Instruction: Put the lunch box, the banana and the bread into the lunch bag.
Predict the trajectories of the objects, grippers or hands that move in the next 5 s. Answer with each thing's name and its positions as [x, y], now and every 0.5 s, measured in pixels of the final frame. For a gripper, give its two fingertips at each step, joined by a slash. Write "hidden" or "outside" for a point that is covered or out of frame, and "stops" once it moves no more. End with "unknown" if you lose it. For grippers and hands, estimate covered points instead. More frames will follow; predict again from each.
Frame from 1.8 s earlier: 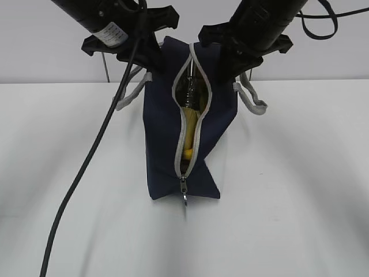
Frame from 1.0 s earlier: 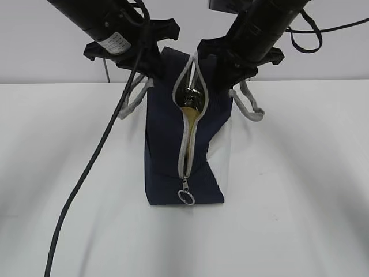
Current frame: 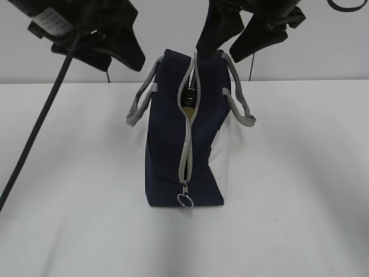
robot's left gripper: [116, 62]/[142, 60] [89, 78]/[115, 82] [84, 89]/[108, 93] [84, 88]/[107, 92] [85, 87]/[107, 91] [84, 86]/[107, 91] [82, 87]/[104, 92] [82, 89]/[103, 94] [81, 90]/[103, 95] [81, 91]/[103, 95] [82, 87]/[104, 92]
robot's right gripper: [202, 52]/[229, 55] [203, 127]/[228, 120] [214, 241]/[223, 206] [200, 226]/[214, 199] [198, 242]/[205, 220] [190, 234]/[196, 214] [185, 221]/[189, 210] [187, 215]/[187, 215] [195, 210]/[195, 210] [197, 184]/[197, 184] [189, 151]/[189, 151]

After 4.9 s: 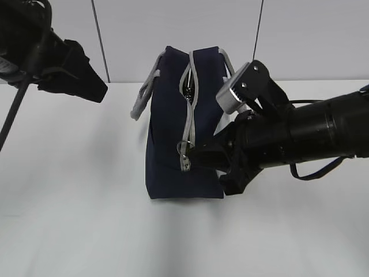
navy lunch bag with grey zipper: [186, 122] [184, 119] [183, 117] [182, 115] [182, 114] [182, 114] [182, 114] [183, 114] [184, 114] [184, 115] [183, 118]
robot's left gripper: [82, 88]/[103, 93] [84, 82]/[105, 87] [104, 109]/[123, 114] [131, 134]/[147, 144] [139, 131]/[153, 143] [143, 134]/[157, 147] [149, 122]/[162, 134] [157, 124]/[161, 128] [159, 126]/[159, 126] [160, 131]/[160, 131] [161, 140]/[161, 140]
robot's right gripper: [192, 163]/[192, 163] [185, 132]/[185, 132] [185, 116]/[185, 116] [181, 84]/[181, 84] [182, 81]/[182, 81] [181, 81]/[181, 81] [181, 81]/[181, 81] [181, 81]/[181, 81] [180, 73]/[180, 73] [187, 61]/[187, 61] [173, 66]/[173, 66]

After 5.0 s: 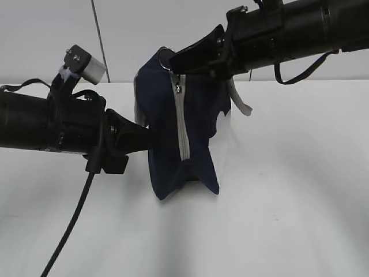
navy lunch bag with grey zipper: [183, 118] [182, 122] [183, 125] [184, 130] [186, 135] [187, 138] [187, 141] [187, 143] [188, 150] [184, 155] [184, 156]
robot's left gripper: [161, 140]/[161, 140] [160, 145]/[160, 145] [160, 153]/[160, 153] [161, 159]/[161, 159] [163, 171]/[163, 171] [163, 177]/[163, 177] [162, 187]/[162, 187] [161, 190]/[161, 190] [165, 194]/[165, 194] [118, 95]/[129, 84] [132, 72]/[141, 56]
robot's right gripper: [173, 66]/[173, 66] [172, 47]/[172, 47] [183, 52]/[183, 52] [181, 44]/[181, 44] [185, 43]/[185, 43] [196, 36]/[196, 36] [191, 30]/[191, 30] [186, 37]/[186, 37] [195, 46]/[195, 46] [196, 51]/[196, 51] [196, 52]/[196, 52]

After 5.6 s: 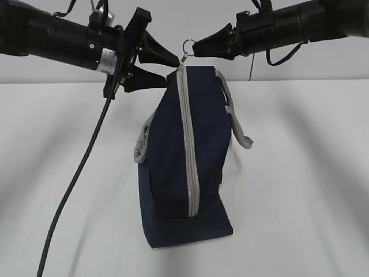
robot's left gripper: [170, 81]/[179, 64] [170, 82]/[178, 68] [175, 83]/[181, 73] [180, 76]/[180, 76] [165, 70]/[165, 70] [161, 73]/[161, 73] [165, 78]/[165, 78] [165, 80]/[165, 80] [165, 81]/[165, 81] [166, 81]/[167, 80] [117, 79]/[134, 68]
robot's right gripper: [196, 52]/[196, 52] [196, 52]/[196, 52] [196, 52]/[196, 52] [196, 52]/[196, 52] [197, 57]/[197, 57] [191, 52]/[191, 52] [188, 50]/[188, 50] [182, 57]/[182, 57] [183, 70]/[183, 70] [183, 64]/[185, 62] [200, 61]/[212, 65]

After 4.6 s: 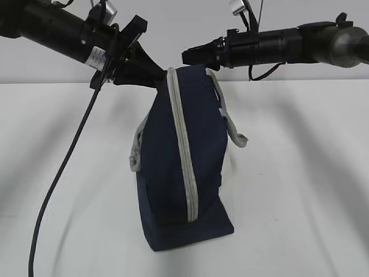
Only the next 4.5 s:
robot's left gripper: [161, 82]/[165, 78] [109, 76]/[127, 67] [67, 104]/[91, 97] [17, 121]/[44, 118] outside outside outside outside outside outside
robot's right gripper: [184, 60]/[189, 57] [206, 69]/[220, 76] [239, 103]/[262, 112] [277, 106]/[307, 114] [344, 145]/outside outside outside stops

